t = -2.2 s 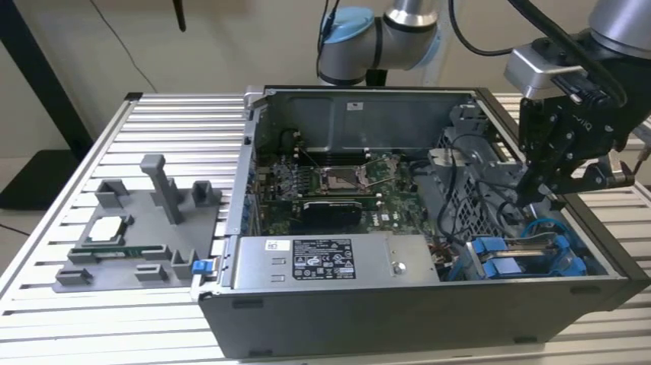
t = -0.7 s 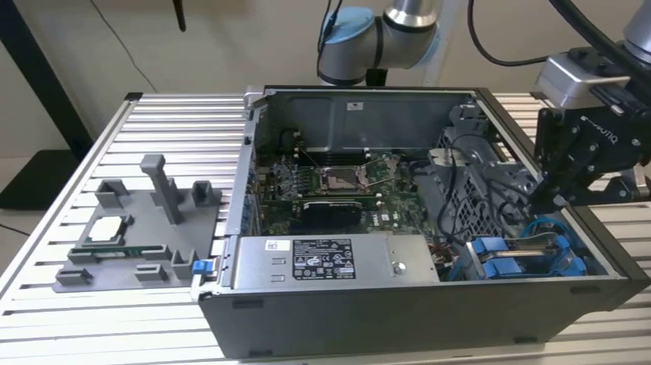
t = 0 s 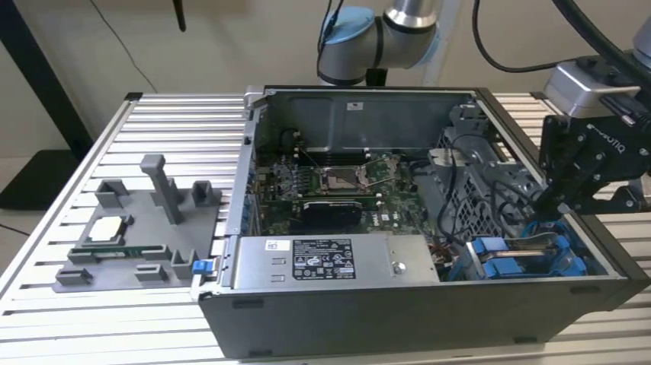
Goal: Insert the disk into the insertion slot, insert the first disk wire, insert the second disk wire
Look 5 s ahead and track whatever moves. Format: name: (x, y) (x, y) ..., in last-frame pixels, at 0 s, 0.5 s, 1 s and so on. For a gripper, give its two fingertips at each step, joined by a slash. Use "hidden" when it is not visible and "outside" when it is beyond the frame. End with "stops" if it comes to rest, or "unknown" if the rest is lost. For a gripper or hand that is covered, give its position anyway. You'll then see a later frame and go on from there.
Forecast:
gripper: (545, 215)/(545, 215) (546, 220)/(546, 220) (545, 224)/(545, 224) (545, 225)/(545, 225) (546, 226)/(546, 226) (545, 227)/(545, 227) (543, 230)/(543, 230) stops

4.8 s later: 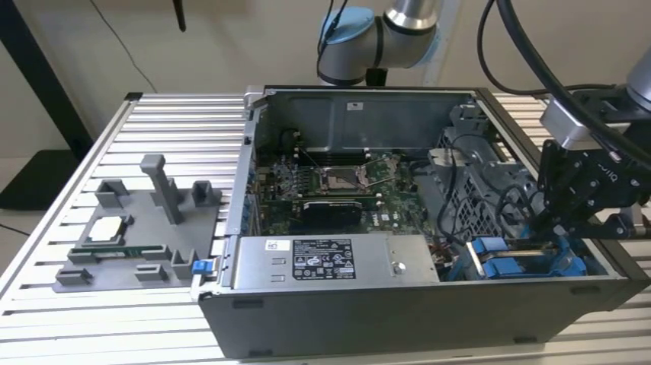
gripper: (543, 234)/(543, 234) (542, 235)/(542, 235) (542, 235)/(542, 235) (542, 236)/(542, 236) (541, 237)/(541, 237) (540, 239)/(540, 239) (530, 203)/(567, 265) (536, 194)/(575, 257) (539, 190)/(579, 252) stops

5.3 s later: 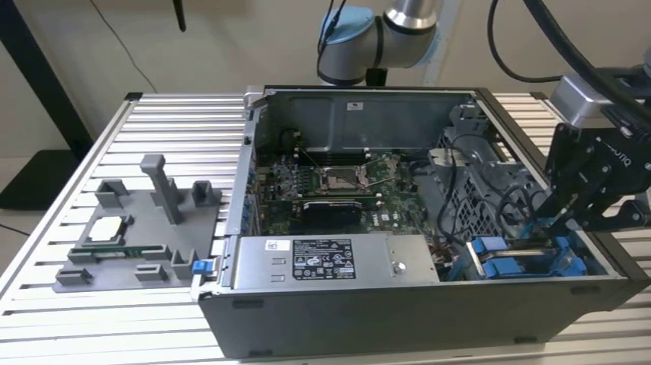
gripper: (540, 188)/(581, 251) (542, 185)/(584, 248) (544, 183)/(586, 246) (547, 179)/(590, 241) (551, 173)/(596, 236) (552, 171)/(597, 234) (552, 171)/(597, 234) (552, 171)/(598, 234) (552, 168)/(598, 231) (550, 166)/(595, 227) (550, 164)/(594, 223)

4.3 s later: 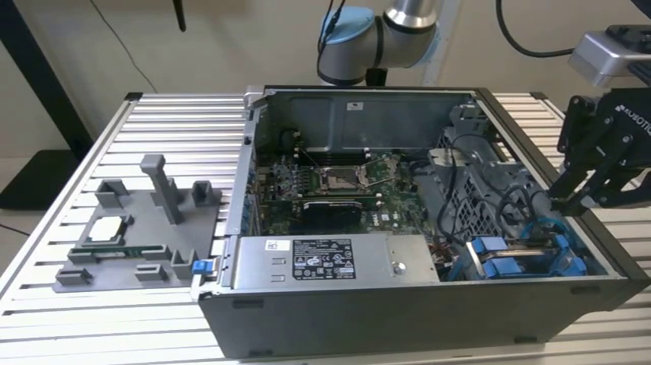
gripper: (551, 167)/(596, 229) (550, 164)/(594, 224) (552, 164)/(596, 223) (555, 166)/(598, 224) (554, 169)/(596, 227) (550, 171)/(591, 229) (547, 172)/(588, 230) (558, 206)/(558, 206) stops

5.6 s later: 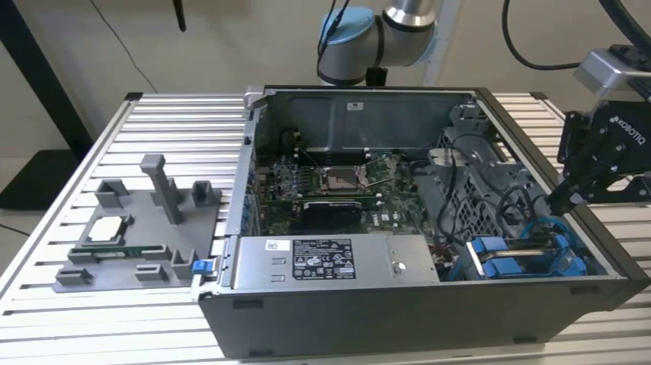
black disk power cable: (517, 208) (517, 206) (517, 205) (516, 204) (514, 203) (513, 203) (510, 202) (506, 202) (503, 202) stops
gripper: (558, 206)/(558, 206) (560, 202)/(560, 202) (557, 199)/(557, 199) (552, 197)/(552, 197) (546, 194)/(546, 194) (538, 193)/(538, 193) (529, 191)/(529, 191) (521, 190)/(521, 190) (513, 190)/(513, 190) (507, 190)/(507, 190) (503, 191)/(503, 191)

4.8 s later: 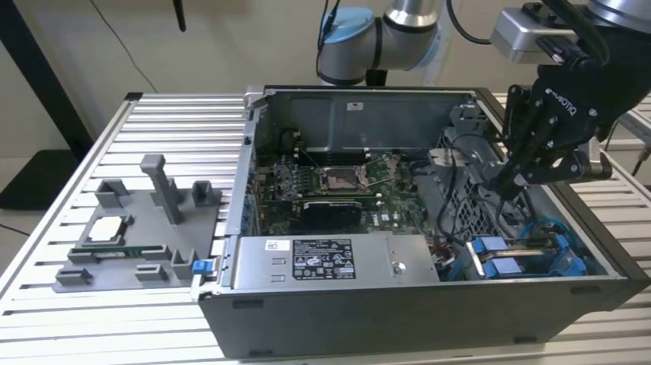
black disk power cable: (500, 202) (499, 202) (499, 202) (499, 202) (500, 202) (501, 205) (502, 207) (503, 209) (505, 212) stops
gripper: (505, 191)/(505, 191) (501, 191)/(501, 191) (501, 191)/(501, 191) (501, 191)/(501, 191) (500, 192)/(500, 192) (498, 200)/(498, 200) (500, 207)/(500, 207) (506, 214)/(506, 214) (510, 221)/(510, 221) (512, 225)/(512, 225) (515, 226)/(515, 226)

